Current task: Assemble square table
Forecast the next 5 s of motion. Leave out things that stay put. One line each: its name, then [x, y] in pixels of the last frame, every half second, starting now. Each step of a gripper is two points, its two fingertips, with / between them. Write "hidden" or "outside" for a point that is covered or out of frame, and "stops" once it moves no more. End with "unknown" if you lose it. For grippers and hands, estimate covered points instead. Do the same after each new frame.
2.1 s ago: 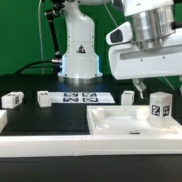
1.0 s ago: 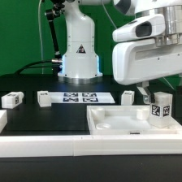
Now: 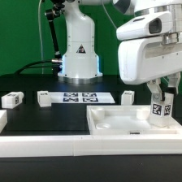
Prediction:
gripper: [161, 100]/[170, 97] [158, 101]/[169, 97] [153, 101]/[168, 99] [151, 100]/[166, 100] [152, 100]/[165, 100] [153, 99]/[164, 100] [148, 99]/[169, 101] [145, 99]/[178, 98] [147, 99]/[180, 96] [149, 101]/[178, 95] [156, 99]/[169, 97]

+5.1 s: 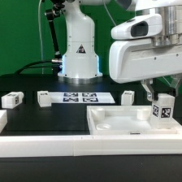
gripper: [157, 99]/[169, 97] [154, 99]/[169, 97] [155, 98]/[169, 98] [158, 98]/[170, 99] [160, 97]/[170, 99] [154, 97]/[180, 99] [150, 99]/outside [149, 101]/[180, 97] [150, 103]/[177, 97] [156, 102]/[170, 98] [155, 101]/[169, 99]

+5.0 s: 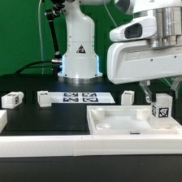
white table leg: [161, 112] [157, 112] [153, 112] [152, 112] stops
white square tabletop: [129, 123] [126, 122] [123, 121] [122, 121] stops
gripper: [155, 101]/[169, 99] [154, 100]/[169, 100] [145, 100]/[160, 101] [139, 97]/[170, 99] [130, 77]/[161, 77] [131, 78]/[161, 78] [122, 76]/[150, 75] [115, 82]/[140, 82] [115, 91]/[139, 92] [113, 91]/[137, 92] [113, 93]/[137, 93]

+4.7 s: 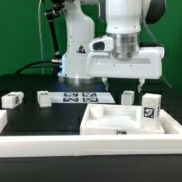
white table leg: [128, 98] [128, 98] [128, 98] [128, 98] [128, 98] [127, 98] [124, 95] [119, 87] [117, 88] [110, 76] [108, 79]
gripper: [112, 92]/[136, 92] [112, 92]/[136, 92] [113, 92]/[137, 93] [113, 94]/[136, 96] [115, 97]/[137, 99] [119, 99]/[133, 99] [122, 99]/[132, 99] [113, 88]/[124, 88] [112, 89]/[123, 88] [104, 75]/[116, 73] [102, 75]/[114, 74]

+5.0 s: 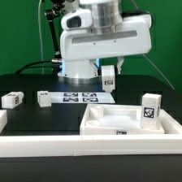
white table leg: [108, 79] [103, 72] [96, 78] [91, 84] [93, 90] [92, 95] [95, 101] [96, 105] [98, 107] [100, 108] [100, 108]
gripper: [102, 75]/[114, 74] [98, 66]/[111, 65] [79, 69]/[93, 69] [80, 73]/[93, 73] [88, 81]/[102, 81] [85, 83]/[99, 83] [86, 89]/[101, 89] [89, 94]/[104, 94] [90, 97]/[105, 97] [91, 97]/[106, 97] [82, 97]/[114, 98]

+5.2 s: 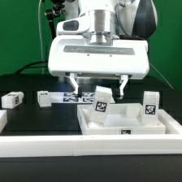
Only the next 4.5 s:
white table leg: [150, 109] [150, 109] [150, 109] [150, 109] [150, 109] [151, 109] [151, 109] [153, 109] [160, 111] [161, 112]
white square tabletop: [119, 121] [119, 121] [119, 121] [119, 121] [119, 121] [119, 120] [119, 120] [121, 121] [128, 122] [130, 123]
white table leg: [101, 108] [101, 108] [101, 108] [101, 108] [101, 108] [99, 108] [96, 108] [96, 108] [99, 108] [103, 109]
gripper: [82, 97]/[115, 98] [83, 90]/[116, 91] [87, 98]/[119, 96] [88, 101]/[120, 97] [81, 98]/[114, 94] [79, 99]/[112, 95] [87, 99]/[102, 97] [88, 99]/[102, 98] [96, 99]/[108, 99] [103, 99]/[111, 100]

